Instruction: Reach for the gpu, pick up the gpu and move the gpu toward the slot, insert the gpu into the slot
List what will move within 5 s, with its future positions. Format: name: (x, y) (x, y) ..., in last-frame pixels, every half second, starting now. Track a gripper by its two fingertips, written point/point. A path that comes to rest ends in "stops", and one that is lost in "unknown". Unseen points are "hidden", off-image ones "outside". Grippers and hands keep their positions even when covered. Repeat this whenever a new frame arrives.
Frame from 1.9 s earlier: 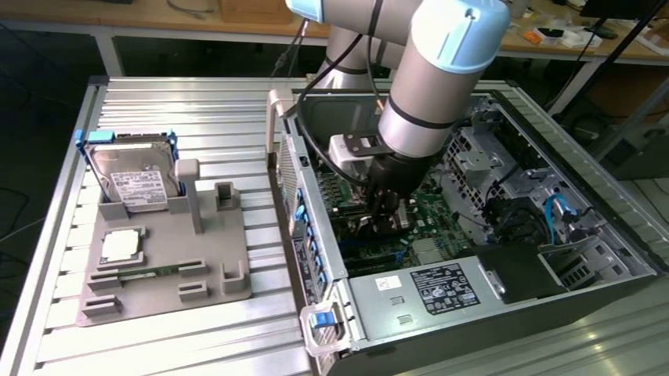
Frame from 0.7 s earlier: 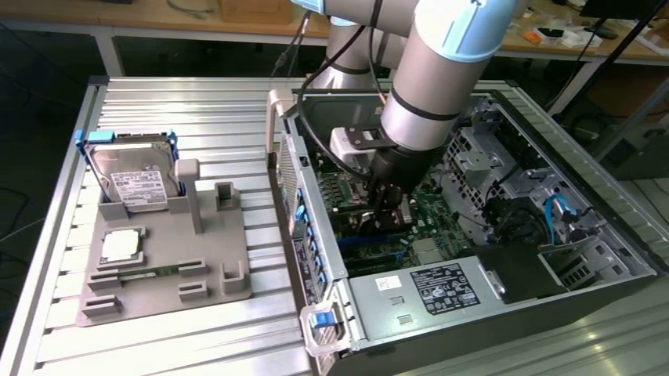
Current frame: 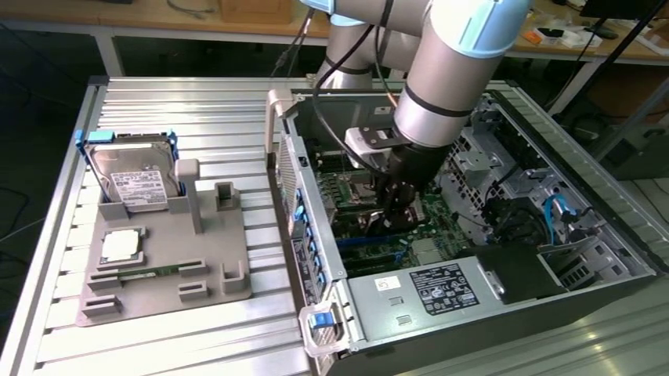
graphics card: (387, 220) (382, 221) (377, 222) (370, 222) stops
robot gripper: (394, 218)/(392, 212) (389, 219)/(387, 213) (383, 220)/(381, 213) (376, 220)/(374, 214) stops

